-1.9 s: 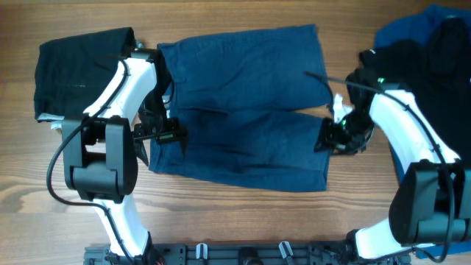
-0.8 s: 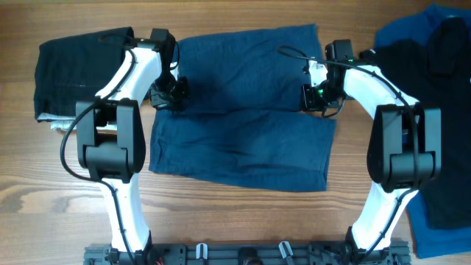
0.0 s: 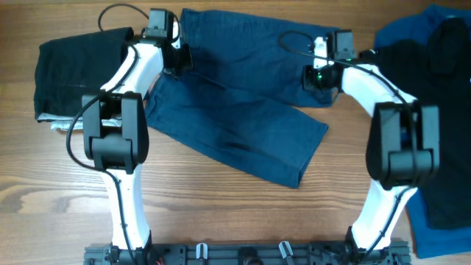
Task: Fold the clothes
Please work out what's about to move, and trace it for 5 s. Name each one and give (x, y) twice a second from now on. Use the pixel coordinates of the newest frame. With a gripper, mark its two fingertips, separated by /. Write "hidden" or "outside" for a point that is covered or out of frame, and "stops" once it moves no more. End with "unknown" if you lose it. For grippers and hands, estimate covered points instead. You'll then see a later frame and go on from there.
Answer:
robot's left gripper: (184, 63)/(188, 62) (144, 68)/(164, 63) (139, 71)/(158, 66) (141, 76)/(162, 70) (155, 121)/(166, 116) (157, 119)/(167, 115) (162, 123)/(167, 121) (159, 138)/(159, 138) (151, 150)/(166, 142) (151, 101)/(168, 94) (169, 90)/(183, 84)
robot's right gripper: (304, 80)/(312, 81) (325, 118)/(338, 125) (317, 123)/(325, 131) (331, 121)/(331, 121) (339, 112)/(339, 112) (339, 114)/(339, 114) (340, 114)/(340, 114) (341, 114)/(341, 114) (339, 111)/(344, 114) (331, 127)/(348, 138) (323, 162)/(333, 169)

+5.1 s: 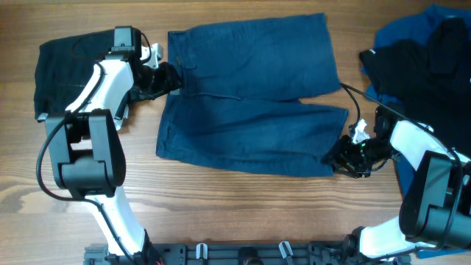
robot's left gripper: (169, 89)/(184, 84) (173, 89)/(187, 84) (173, 88)/(187, 83) (175, 89)/(186, 85) (178, 96)/(188, 92) (182, 90)/(182, 90) (176, 91)/(186, 87) (179, 79)/(179, 79) (189, 116)/(190, 115) (189, 136)/(189, 136) (182, 124)/(182, 124)
robot's right gripper: (323, 161)/(333, 169) (327, 154)/(337, 160) (322, 161)/(331, 166) (325, 165)/(325, 166) (325, 165)/(325, 166) (328, 171)/(328, 172) (337, 167)/(345, 173) (354, 132)/(354, 133) (332, 117)/(332, 117) (332, 111)/(332, 111) (320, 137)/(321, 137)

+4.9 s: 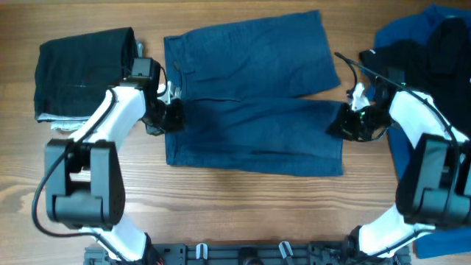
blue shorts: (252, 96) (256, 97) (258, 98) (259, 99) (262, 100) (265, 101) (265, 101) (265, 101) (265, 101) (265, 101) (258, 102)
robot's left gripper: (182, 127)/(182, 127) (183, 126)/(183, 126) (185, 101)/(185, 101) (188, 96)/(197, 93) (193, 104)/(203, 101) (188, 91)/(201, 89) (184, 81)/(195, 79) (176, 88)/(190, 83) (178, 115)/(195, 109) (188, 118)/(203, 110) (202, 112)/(202, 112)
robot's right gripper: (327, 132)/(328, 132) (315, 155)/(315, 156) (324, 154)/(324, 155) (324, 154)/(325, 155) (323, 153)/(325, 154) (326, 147)/(331, 150) (343, 77)/(344, 77) (335, 75)/(336, 75) (342, 92)/(342, 92) stops

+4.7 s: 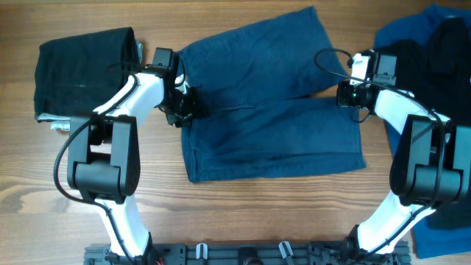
blue shorts: (265, 101) (254, 103) (242, 105) (235, 106) (235, 106) (237, 105) stops
robot's left gripper: (196, 121)/(209, 113) (195, 108)/(195, 108) (179, 106)/(179, 106) (167, 111)/(168, 111) (165, 111)/(165, 110) (142, 106)/(173, 96) (191, 102)/(191, 102) (195, 110)/(195, 110) (191, 99)/(191, 99) (161, 68)/(164, 66) (155, 74)/(158, 73)
robot's right gripper: (342, 92)/(342, 92) (345, 93)/(345, 93) (346, 93)/(346, 93) (318, 103)/(319, 103) (315, 112)/(315, 112) (321, 108)/(322, 108) (297, 89)/(297, 89) (264, 117)/(264, 117) (288, 88)/(288, 88) (295, 72)/(295, 72) (325, 77)/(325, 77)

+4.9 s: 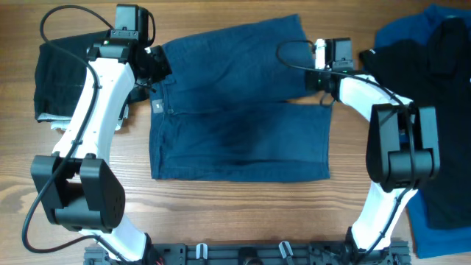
blue shorts: (237, 105) (246, 104) (256, 103) (258, 103) (258, 103) (258, 103) (258, 103) (259, 104) (261, 104) (260, 103) (256, 88)
robot's left gripper: (155, 73)/(158, 72) (158, 91)/(158, 91) (165, 111)/(179, 107) (169, 121)/(191, 116) (168, 122)/(192, 116) (167, 122)/(192, 115) (163, 132)/(193, 123) (167, 175)/(191, 158) (187, 171)/(187, 171) (180, 167)/(180, 167) (171, 123)/(171, 123)
robot's right gripper: (315, 77)/(315, 77) (338, 85)/(342, 85) (344, 137)/(356, 144) (327, 177)/(338, 188) (324, 179)/(340, 197) (329, 170)/(343, 190) (335, 180)/(336, 181) (335, 180)/(335, 180) (335, 179)/(335, 179) (340, 174)/(340, 174) (352, 103)/(353, 104)

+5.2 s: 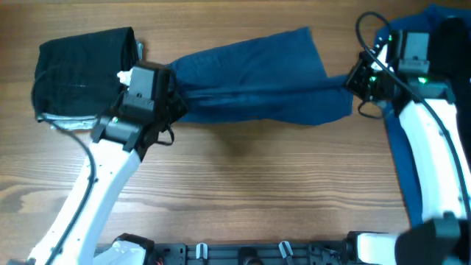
blue shorts: (255, 82) (249, 81) (244, 80) (240, 80) (238, 80) (237, 79) (237, 79) (249, 81) (258, 84) (261, 86) (261, 87)
robot's left gripper: (171, 101)/(171, 101) (165, 94)/(165, 94) (157, 91)/(157, 91) (151, 85)/(151, 85) (155, 73)/(156, 73) (157, 46)/(173, 39) (184, 76)/(184, 76) (198, 74)/(198, 74) (203, 61)/(203, 61) (205, 70)/(205, 70) (202, 65)/(202, 65)
robot's right gripper: (350, 79)/(350, 80) (322, 64)/(322, 64) (312, 48)/(312, 48) (304, 59)/(307, 60) (302, 44)/(304, 45) (289, 24)/(313, 22) (280, 69)/(281, 69) (300, 89)/(300, 89) (322, 98)/(322, 98) (293, 74)/(293, 74) (286, 61)/(286, 61)

